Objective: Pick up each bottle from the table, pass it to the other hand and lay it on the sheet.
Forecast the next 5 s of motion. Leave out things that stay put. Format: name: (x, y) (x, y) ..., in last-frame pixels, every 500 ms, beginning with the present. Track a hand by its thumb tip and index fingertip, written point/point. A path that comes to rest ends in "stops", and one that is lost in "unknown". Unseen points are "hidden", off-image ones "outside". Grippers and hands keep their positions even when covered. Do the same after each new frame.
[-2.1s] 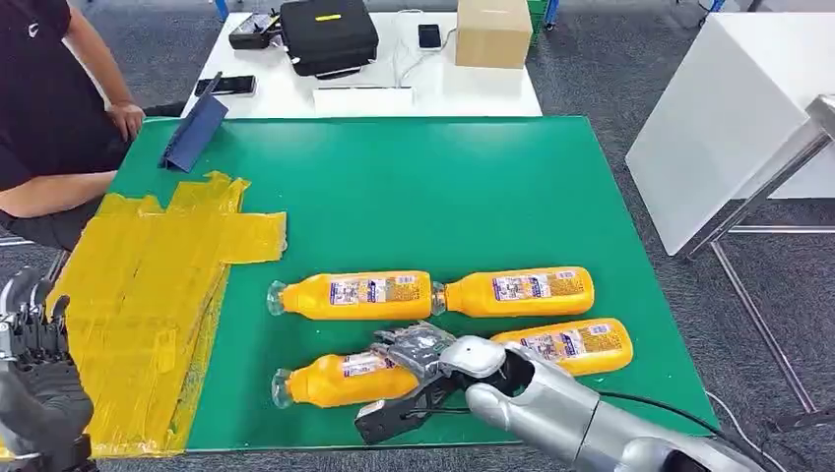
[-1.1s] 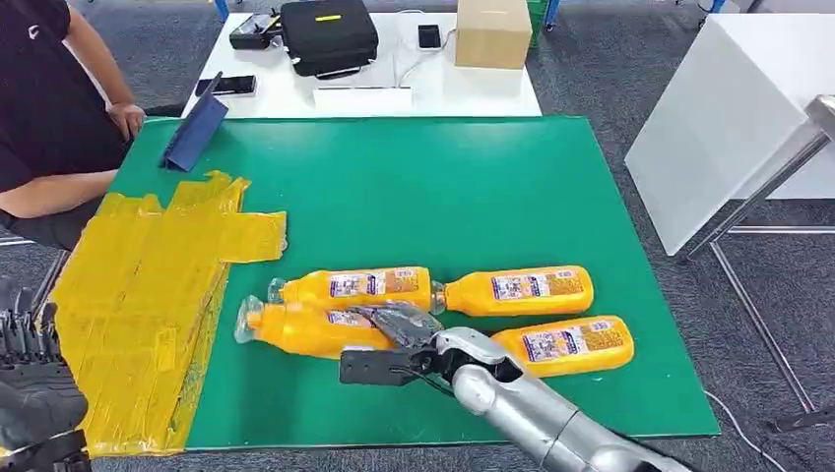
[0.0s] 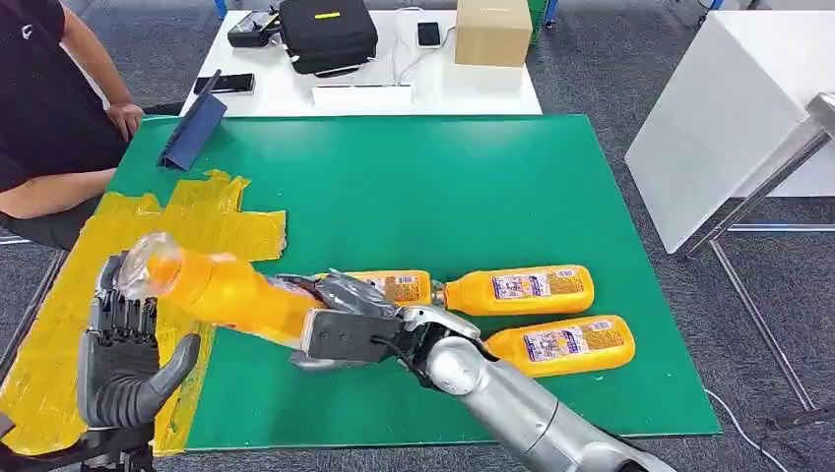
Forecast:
orange juice bottle: (236, 299) (208, 326) (199, 351) (197, 360) (164, 344) (145, 352) (133, 367) (144, 376) (155, 377) (161, 402) (170, 409)
orange juice bottle: (354, 295) (354, 295) (354, 295) (354, 295) (354, 295) (354, 295) (354, 295) (354, 295) (354, 295) (348, 288) (323, 254)
left robot hand: (194, 339)/(151, 267) (205, 359)/(182, 273) (212, 380)/(211, 298) (218, 387)/(229, 325) (200, 361)/(174, 306) (184, 366)/(169, 310) (169, 379)/(182, 323) (183, 384)/(206, 326) (215, 371)/(219, 300) (233, 345)/(214, 274) (188, 344)/(184, 277)
right robot hand: (291, 359)/(271, 279) (274, 369)/(246, 297) (269, 391)/(234, 319) (270, 399)/(235, 327) (302, 358)/(275, 269) (322, 342)/(298, 254) (337, 336)/(314, 253) (343, 334)/(323, 256) (359, 330)/(342, 261) (382, 330)/(364, 265) (361, 307)/(353, 238)

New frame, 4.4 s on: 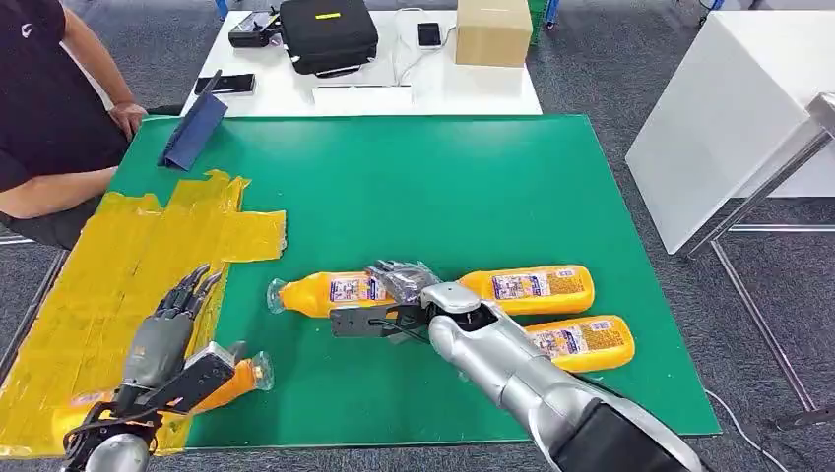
orange juice bottle: (159, 400) (168, 407) (177, 414) (187, 421) (175, 244) (192, 128) (229, 91) (244, 76) stops
orange juice bottle: (354, 295) (328, 261) (303, 227) (278, 193) (179, 283) (157, 336) (142, 373) (136, 387) (146, 374) (163, 367) (167, 399)
left robot hand: (241, 346)/(221, 274) (197, 344)/(190, 276) (153, 343)/(160, 279) (108, 342)/(129, 282) (171, 373)/(160, 287) (187, 392)/(175, 275) (183, 411)/(188, 296) (181, 418)/(201, 326) (199, 395)/(197, 333) (195, 389)/(190, 331) (189, 414)/(205, 358)
right robot hand: (386, 335)/(367, 270) (365, 312)/(355, 243) (344, 288)/(343, 217) (322, 265)/(331, 190) (267, 342)/(245, 254) (252, 386)/(224, 299) (242, 419)/(202, 329) (237, 432)/(195, 340) (261, 407)/(224, 304) (310, 334)/(297, 231) (340, 323)/(333, 208)
human hand on the left: outside outside outside (115, 411)/(115, 439) (159, 235)/(172, 261) (167, 130)/(209, 150) (211, 92)/(246, 103) (169, 82)/(190, 90) (139, 99)/(154, 106) (146, 107)/(162, 115) (147, 107)/(164, 115)

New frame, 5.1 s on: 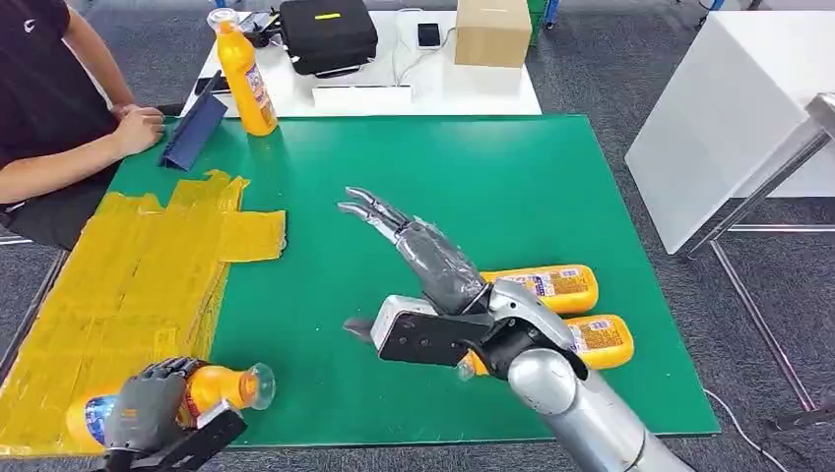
orange juice bottle: (167, 407) (146, 373) (153, 352) (170, 366) (187, 379) (205, 392) (172, 316) (190, 252) (202, 203) (210, 157) (218, 111)
left robot hand: (189, 420)/(209, 365) (185, 400)/(196, 340) (194, 381)/(200, 317) (194, 368)/(187, 301) (194, 356)/(174, 285) (194, 343)/(160, 269) (123, 347)/(102, 269) (78, 359)/(88, 271) (59, 359)/(84, 268) (45, 357)/(80, 263) (32, 355)/(76, 259)
right robot hand: (344, 325)/(338, 206) (377, 346)/(355, 235) (412, 357)/(390, 252) (466, 376)/(450, 272) (519, 395)/(509, 293) (573, 413)/(569, 314) (614, 406)/(623, 310) (612, 385)/(629, 295) (600, 382)/(614, 302) (588, 383)/(598, 314) (576, 384)/(581, 326)
human hand on the left: (147, 107)/(164, 115) (151, 111)/(167, 119) (151, 115)/(167, 121) (145, 180)/(166, 194) (139, 245)/(165, 266) (133, 310)/(164, 339) (160, 262)/(165, 299) (176, 223)/(184, 262) (165, 181)/(177, 212) (148, 138)/(162, 160) (131, 96)/(147, 107)

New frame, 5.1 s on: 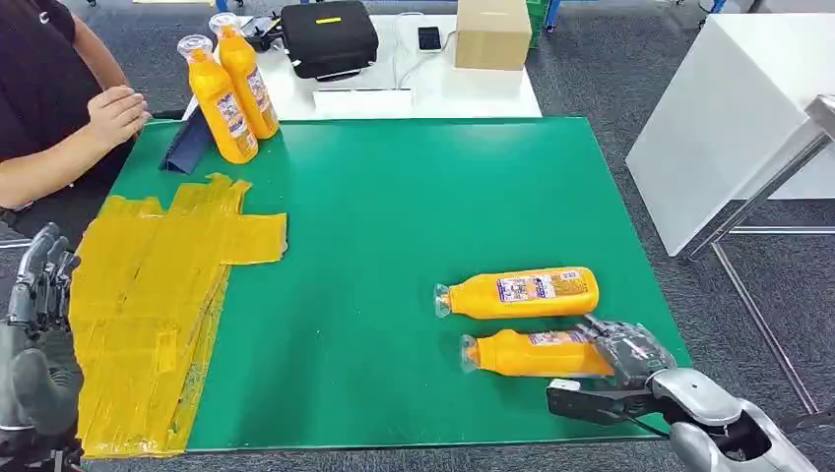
orange juice bottle: (553, 353) (551, 360) (467, 279) (415, 205) (354, 234) (293, 263) (232, 292) (232, 294) (232, 296) (232, 299) (205, 322)
left robot hand: (29, 355)/(76, 258) (33, 347)/(82, 250) (59, 383)/(146, 300) (155, 359)/(185, 280) (181, 349)/(207, 266) (207, 339)/(228, 253) (234, 330)/(249, 239) (249, 326)/(253, 245) (265, 321)/(257, 251) (280, 317)/(261, 257) (244, 344)/(242, 287)
right robot hand: (574, 385)/(578, 329) (571, 389)/(569, 339) (485, 331)/(488, 270) (429, 276)/(455, 209) (391, 301)/(403, 230) (354, 326)/(351, 252) (316, 351)/(299, 274) (322, 352)/(302, 272) (329, 353)/(306, 270) (335, 355)/(309, 269) (419, 319)/(395, 248)
human hand on the left: (128, 87)/(144, 96) (137, 103)/(151, 113) (138, 103)/(153, 112) (136, 102)/(149, 111) (128, 112)/(140, 121) (121, 123)/(131, 132) (113, 133)/(123, 142) outside outside outside outside

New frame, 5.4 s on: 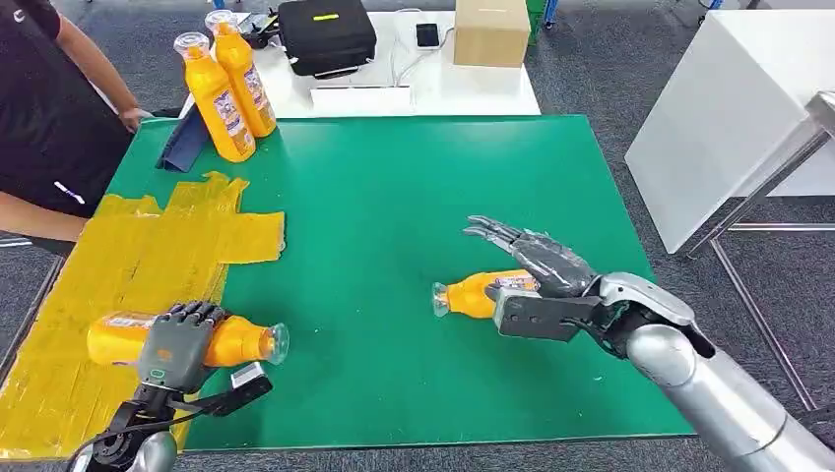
orange juice bottle: (184, 340) (182, 339) (199, 332) (207, 308) (183, 229) (190, 152) (195, 130) stops
orange juice bottle: (519, 292) (519, 292) (519, 292) (519, 292) (519, 292) (519, 292) (527, 300) (524, 308) (415, 292) (337, 319) (300, 321)
left robot hand: (215, 366)/(227, 312) (221, 365)/(217, 290) (237, 349)/(218, 273) (236, 329)/(203, 252) (199, 318)/(151, 232) (172, 316)/(119, 231) (161, 314)/(107, 228) (152, 314)/(117, 239) (146, 361)/(201, 299) (236, 379)/(235, 306) (271, 385)/(257, 293)
right robot hand: (487, 291)/(463, 231) (516, 331)/(507, 255) (522, 334)/(523, 262) (516, 330)/(524, 267) (512, 325)/(521, 267) (519, 322)/(523, 264) (526, 327)/(533, 275) (524, 336)/(532, 286) (429, 332)/(432, 271) (367, 357)/(364, 291) (337, 368)/(333, 295)
human hand on the left: outside outside outside (158, 274)/(147, 313) (146, 214)/(154, 237) (170, 169)/(203, 178) (166, 116)/(193, 127) (155, 77)/(167, 93) (159, 83)/(171, 96) stops
human hand on the right: (136, 132)/(151, 117) (139, 134)/(155, 120) (138, 134)/(154, 119) (137, 133)/(153, 119) (138, 133)/(154, 118) (137, 132)/(153, 118) (140, 118)/(156, 109) (144, 103)/(159, 99) outside outside outside

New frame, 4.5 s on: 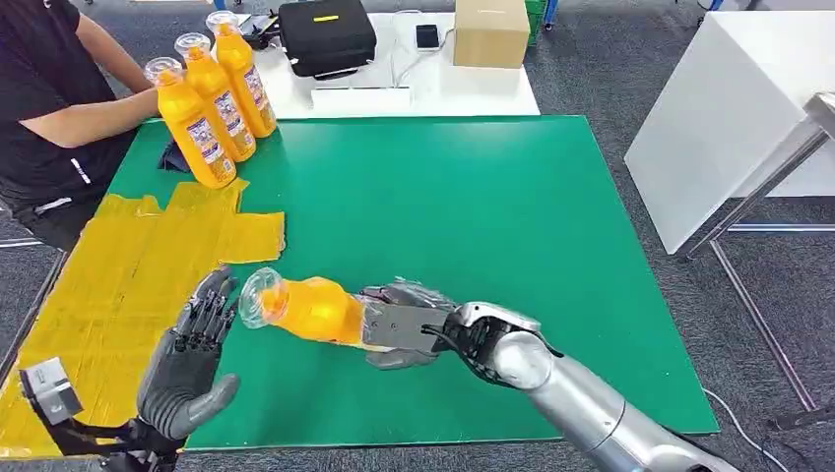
orange juice bottle: (337, 319) (300, 321) (274, 345) (253, 364) (253, 372) (257, 374) (207, 336) (185, 340) (171, 342) (164, 344) (166, 358)
left robot hand: (236, 379)/(235, 306) (271, 385)/(257, 293) (280, 391)/(281, 292) (283, 403)/(298, 289) (286, 409)/(309, 313) (294, 417)/(307, 349) (244, 373)/(257, 301) (228, 366)/(241, 306) (222, 366)/(224, 301) (231, 357)/(212, 283) (255, 352)/(214, 276)
right robot hand: (367, 357)/(364, 291) (337, 368)/(333, 295) (313, 398)/(308, 319) (295, 421)/(290, 338) (296, 425)/(292, 342) (303, 432)/(311, 343) (350, 368)/(342, 275) (398, 338)/(360, 250) (421, 348)/(365, 261) (429, 367)/(377, 274) (438, 386)/(394, 285)

